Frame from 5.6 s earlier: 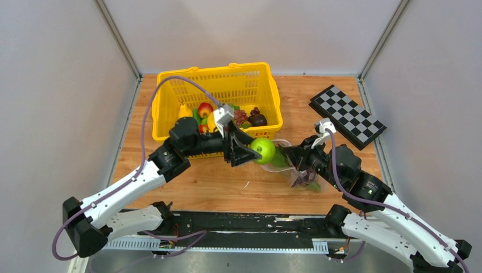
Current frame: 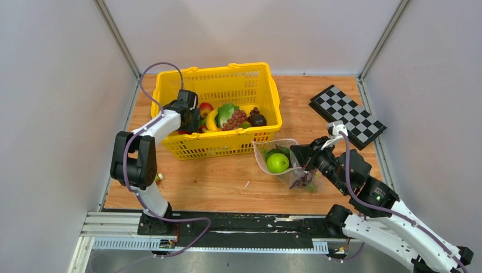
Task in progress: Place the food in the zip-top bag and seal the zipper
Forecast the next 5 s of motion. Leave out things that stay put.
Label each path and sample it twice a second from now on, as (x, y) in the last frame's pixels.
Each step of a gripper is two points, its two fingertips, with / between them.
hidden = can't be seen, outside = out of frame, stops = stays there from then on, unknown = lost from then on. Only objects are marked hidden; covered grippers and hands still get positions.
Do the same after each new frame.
red bell pepper: (183, 128) hidden (191, 99) (201, 96) (229, 112) (251, 132) (265, 148) (273, 158) stops
robot's left gripper: (178, 129)/(191, 130) (177, 123)/(182, 123) (181, 113)/(187, 113) (196, 102)/(200, 104) (226, 116)/(229, 119) (251, 150)/(252, 155) (260, 156)/(261, 161) (257, 145)/(264, 161) (247, 148)/(256, 157) (255, 149)/(262, 153) (256, 151)/(257, 151)

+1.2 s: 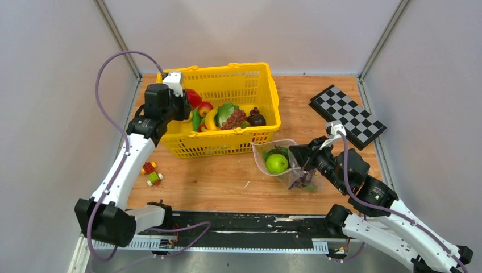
green apple: (277, 164) (276, 164) (276, 163) (278, 161) (279, 160) (279, 159) (279, 160) (279, 160) (279, 161) (279, 161) (271, 155)
red bell pepper: (191, 99) (208, 95) (241, 122) (256, 138) (270, 153) (272, 158) (274, 158) (273, 161) (271, 160) (270, 160) (278, 156)
bunch of dark purple grapes: (304, 178) (304, 178) (304, 178) (303, 178) (302, 177) (302, 177) (302, 177) (302, 177) (302, 177) (302, 177) (281, 176)
robot's left gripper: (185, 107)/(190, 107) (204, 104)/(208, 105) (235, 128)/(238, 132) (255, 152)/(256, 157) (260, 153)/(264, 163) (253, 142)/(261, 157) (248, 154)/(257, 160) (259, 150)/(261, 151) (254, 149)/(259, 152) (256, 155)/(256, 155) (263, 138)/(263, 138)

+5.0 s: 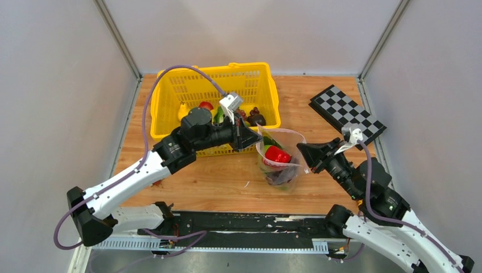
green apple: (271, 155) (273, 158) (272, 162) (267, 171) (268, 169) (269, 168) stops
red bell pepper: (278, 156) (285, 159) (288, 163) (288, 172) (287, 171) stops
clear zip-top bag: (280, 157) (284, 157) (285, 161) (281, 167) stops
bunch of dark purple grapes: (281, 176) (287, 176) (290, 180) (282, 190) (284, 188) (286, 186) (289, 184) stops
robot's left gripper: (263, 138)/(263, 138) (267, 141)/(267, 141) (260, 140)/(260, 140) (264, 144)/(264, 144) (252, 140)/(267, 151) (217, 104)/(237, 115) (216, 102)/(234, 106) (224, 117)/(240, 121) (235, 121)/(237, 121) (231, 115)/(231, 115) (222, 111)/(224, 112)
robot's right gripper: (297, 143)/(299, 143) (303, 140)/(305, 140) (304, 142)/(306, 141) (312, 142)/(313, 142) (301, 145)/(302, 145) (299, 146)/(300, 145) (295, 146)/(296, 145) (295, 146)/(296, 145) (293, 145)/(295, 144) (296, 146)/(298, 145) (298, 147)/(299, 146)

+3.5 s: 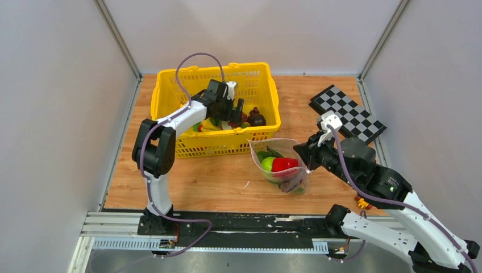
bunch of red grapes: (236, 120) (235, 119) (234, 118) (233, 118) (232, 117) (231, 116) (230, 115) (229, 115) (235, 120) (242, 126) (257, 137)
robot's left gripper: (224, 117)/(240, 121) (236, 121)/(237, 121) (230, 115)/(230, 115) (222, 111)/(224, 112) (214, 112)/(226, 115) (217, 111)/(227, 114) (221, 113)/(221, 113) (223, 110)/(223, 110) (217, 100)/(217, 100) (226, 104)/(226, 104) (259, 133)/(259, 133)

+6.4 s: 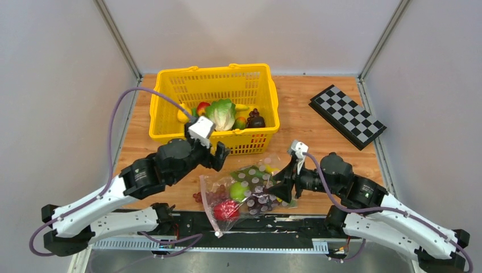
green apple: (240, 191) (240, 191) (240, 191) (240, 191) (240, 190) (240, 190) (241, 191) (247, 182) (250, 174) (249, 170) (250, 169)
red bell pepper: (227, 210) (227, 210) (227, 210) (227, 210) (227, 210) (227, 210) (227, 209) (234, 197) (238, 188) (240, 184) (242, 182)
bunch of red grapes: (210, 195) (211, 195) (213, 194) (214, 193) (214, 193) (214, 192) (213, 193) (215, 186) (216, 177) (217, 174) (218, 174)
clear zip-top bag: (241, 194) (240, 194) (240, 194) (240, 194) (241, 194) (242, 194) (244, 193) (256, 183) (261, 178) stops
bunch of dark purple grapes: (260, 201) (259, 201) (258, 201) (258, 201) (258, 201) (258, 201) (259, 201) (265, 191) (270, 186) stops
robot's left gripper: (211, 137)/(230, 149) (187, 171)/(206, 174) (195, 189)/(213, 189) (208, 192)/(220, 192) (198, 195)/(214, 195) (209, 192)/(215, 192) (215, 193)/(215, 193) (232, 166)/(232, 166) (245, 152)/(245, 152) (248, 149)/(248, 149) (252, 149)/(252, 149)
robot's right gripper: (266, 191)/(272, 178) (244, 200)/(253, 184) (250, 192)/(261, 178) (254, 193)/(265, 179) (250, 195)/(261, 181) (249, 195)/(260, 181) (248, 196)/(259, 183) (244, 212)/(249, 188) (234, 205)/(239, 186) (227, 202)/(234, 189) (232, 190)/(237, 184)

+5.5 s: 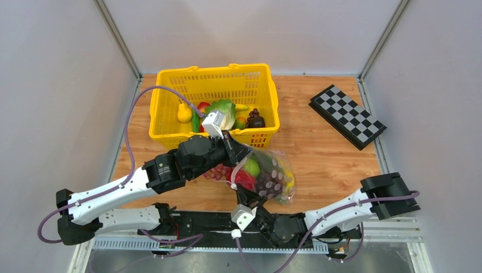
green apple: (250, 167) (256, 167) (258, 177) (261, 183) (263, 187) (264, 190) (265, 191) (265, 191) (266, 193) (268, 192) (273, 189)
red bell pepper: (243, 180) (265, 165) (272, 173) (272, 172) hidden hidden hidden (275, 178) (277, 178) (282, 175) (288, 173)
bunch of red grapes: (219, 173) (240, 170) (252, 183) (250, 186) (248, 183) (248, 182) (249, 182) (250, 184) (255, 186) (259, 183) (264, 179)
clear zip-top bag: (263, 174) (260, 166) (264, 175) (264, 177) (266, 178) (268, 180) (269, 181) (269, 182) (272, 183) (274, 182) (278, 179)
bunch of dark purple grapes: (269, 182) (275, 177) (281, 181) (282, 182) (282, 185) (284, 188) (286, 189) (286, 189) (289, 190) (293, 188) (298, 185)
robot's left gripper: (252, 148)/(252, 148) (236, 134)/(254, 142) (235, 146)/(250, 160) (263, 151)/(270, 174) (285, 171)/(286, 179) (287, 177)/(287, 178) (288, 172)/(289, 183) (287, 178)/(287, 178) (272, 175)/(272, 175) (249, 175)/(249, 175) (234, 171)/(234, 171)
robot's right gripper: (237, 184)/(238, 183) (269, 170)/(270, 169) (290, 166)/(291, 165) (286, 173)/(287, 172) (284, 178)/(285, 177) (287, 177)/(288, 176) (286, 178)/(287, 176) (286, 178)/(287, 176) (293, 172)/(293, 171) (300, 164)/(301, 163) (308, 158)/(309, 157)

